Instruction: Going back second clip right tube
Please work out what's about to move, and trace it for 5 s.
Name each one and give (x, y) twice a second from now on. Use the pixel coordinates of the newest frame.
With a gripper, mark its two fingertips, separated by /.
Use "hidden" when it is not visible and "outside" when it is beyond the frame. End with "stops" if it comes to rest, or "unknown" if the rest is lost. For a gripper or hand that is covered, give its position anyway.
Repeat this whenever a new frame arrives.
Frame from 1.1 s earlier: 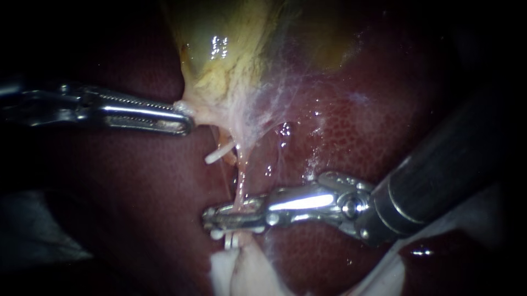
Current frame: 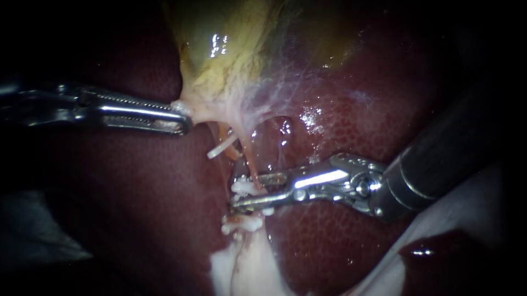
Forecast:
white surgical clip: (249, 190) (254, 189) (260, 188) (262, 191) (264, 197) (256, 197) (246, 196) (247, 196) (247, 196) (250, 196) (254, 196)
white surgical clip: (251, 210) (258, 208) (264, 206) (266, 211) (262, 211) (255, 210) (247, 209) (248, 209) (250, 209) (252, 209) (255, 209)
white surgical clip: (222, 146) (223, 147) (224, 148) (225, 147) (225, 149) (224, 149) (222, 147) (224, 148) (226, 148) (233, 149) (242, 150)
pair of white clips: (242, 224) (247, 223) (251, 222) (255, 223) (254, 228) (247, 229) (239, 229) stops
thin pink tube: (254, 173) (257, 172) (261, 171) (265, 172) (263, 174) (256, 174) (249, 173) (250, 174) (251, 174) (254, 174) (258, 174)
left gripper: (188, 116)/(189, 128) (187, 116)/(189, 128) (187, 115)/(189, 128) (186, 115)/(188, 128) (185, 115)/(187, 128) (186, 115)/(187, 128) (186, 115)/(188, 128) (188, 115)/(189, 128) (190, 114)/(190, 127) (197, 116)/(197, 128) (205, 119)/(205, 131)
right gripper: (234, 180)/(230, 208) (241, 182)/(237, 204) (249, 184)/(245, 200) (253, 181)/(249, 207) (247, 185)/(245, 225) (237, 179)/(234, 221) (226, 169)/(221, 211) (267, 159)/(264, 204) (308, 148)/(306, 197) (333, 142)/(332, 193) (333, 142)/(333, 194)

